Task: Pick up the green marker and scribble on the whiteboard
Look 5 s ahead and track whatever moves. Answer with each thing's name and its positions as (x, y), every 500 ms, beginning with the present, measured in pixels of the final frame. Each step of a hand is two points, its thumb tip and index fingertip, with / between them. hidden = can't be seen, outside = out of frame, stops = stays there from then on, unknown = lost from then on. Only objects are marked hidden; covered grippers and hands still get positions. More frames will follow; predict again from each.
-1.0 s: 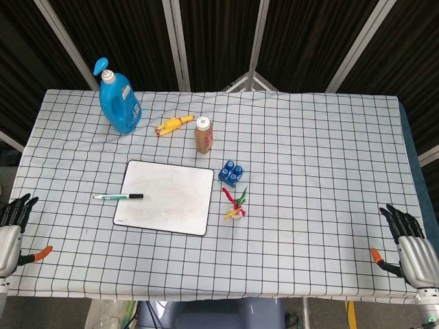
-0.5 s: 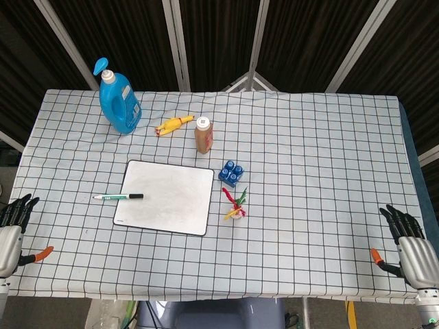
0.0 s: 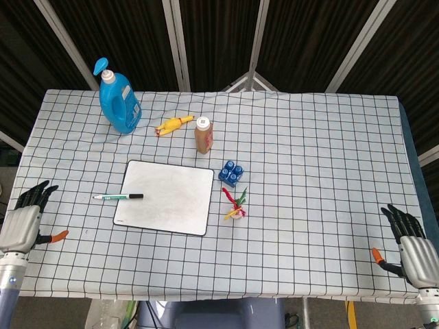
green marker with black cap: (119, 197) (119, 197) (119, 197) (119, 197) (127, 191) (149, 181) (175, 186) (182, 188) (181, 186) (171, 183) (162, 178)
left robot hand: (68, 232)/(58, 186) (99, 199)/(99, 188) (118, 200)/(118, 191) (122, 199)/(121, 193) (131, 194)/(130, 188) (153, 184)/(151, 179) (178, 190)/(176, 183) (184, 191)/(182, 185) (184, 189)/(182, 183) (174, 186)/(172, 180) (165, 180)/(163, 174)

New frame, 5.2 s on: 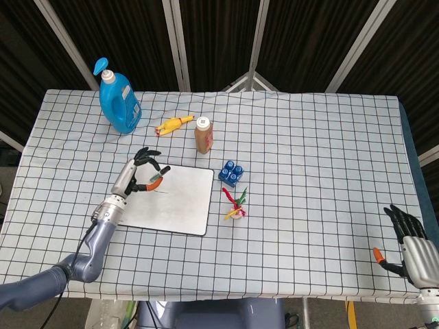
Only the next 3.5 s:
green marker with black cap: (159, 175) (176, 184) (179, 186) (175, 189) (164, 194) (151, 190) (134, 187) (130, 180)
left robot hand: (162, 178)/(159, 171) (179, 187)/(177, 181) (182, 190)/(180, 183) (178, 192)/(176, 186) (167, 198)/(164, 191) (154, 192)/(151, 186) (137, 190)/(136, 184) (128, 196)/(125, 190)

